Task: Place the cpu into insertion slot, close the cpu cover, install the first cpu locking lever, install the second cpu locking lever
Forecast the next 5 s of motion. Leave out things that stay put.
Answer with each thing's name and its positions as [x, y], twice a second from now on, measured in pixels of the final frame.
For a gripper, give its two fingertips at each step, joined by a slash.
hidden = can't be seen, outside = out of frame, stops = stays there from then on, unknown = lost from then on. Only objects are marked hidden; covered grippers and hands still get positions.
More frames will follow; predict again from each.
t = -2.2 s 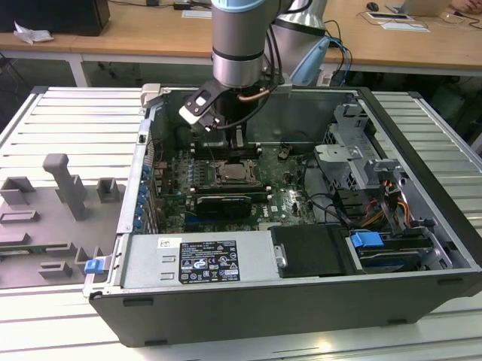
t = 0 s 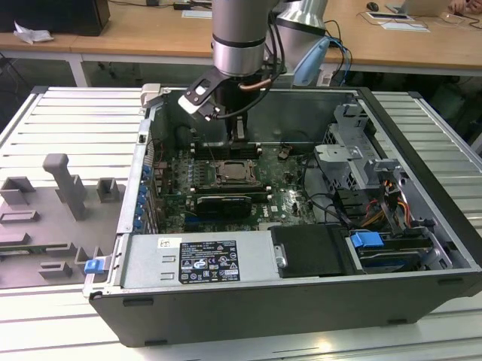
gripper: [234, 156]/[234, 156] [235, 153]/[235, 153] [235, 149]/[235, 149] [235, 143]/[235, 143] stops

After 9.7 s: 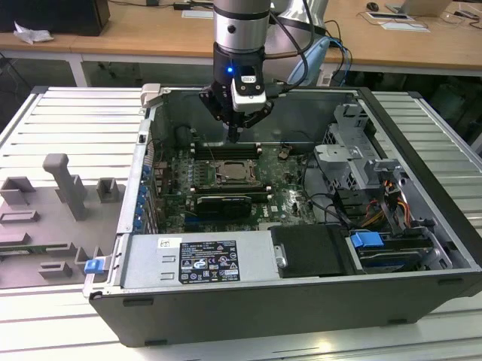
gripper: [234, 141]/[234, 141] [234, 141]/[233, 141] [233, 141]/[233, 141] [233, 141]/[233, 141] [233, 141]/[233, 141] [229, 141]/[228, 141] [222, 142]/[222, 142] [217, 145]/[217, 145] [211, 145]/[211, 145] [202, 146]/[202, 146] [200, 147]/[199, 147]

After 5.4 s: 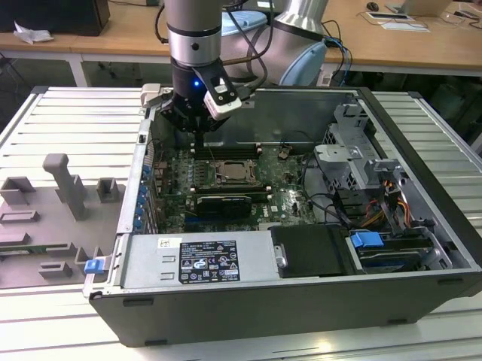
thin metal CPU locking lever: [210, 148] [210, 148] [210, 148] [212, 148] [213, 147] [214, 147] [218, 149] [223, 151] stops
gripper: [199, 147]/[199, 147] [199, 145]/[199, 145] [200, 143]/[199, 143] [204, 143]/[204, 143] [206, 144]/[206, 144] [209, 144]/[208, 144] [212, 144]/[211, 144] [216, 144]/[216, 144] [220, 144]/[220, 144] stops

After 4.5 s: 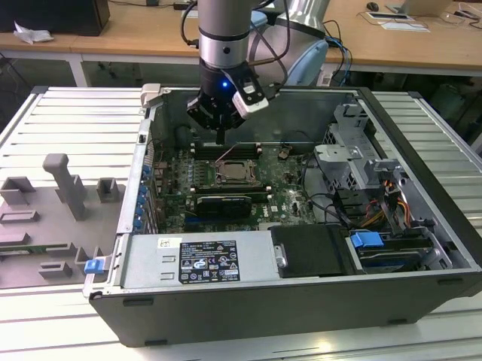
gripper: [220, 143]/[220, 143] [220, 144]/[220, 144] [222, 144]/[222, 144] [224, 144]/[224, 144] [225, 145]/[225, 145] [225, 145]/[225, 145] [226, 145]/[225, 145] [228, 146]/[228, 146] [232, 146]/[232, 146] stops

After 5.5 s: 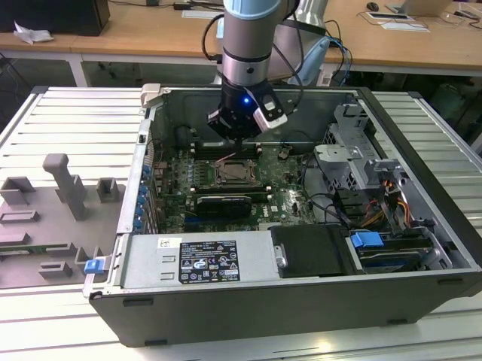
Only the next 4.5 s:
gripper: [237, 151]/[237, 151] [239, 153]/[239, 153] [240, 155]/[240, 155] [241, 157]/[240, 157] [241, 159]/[241, 159] stops

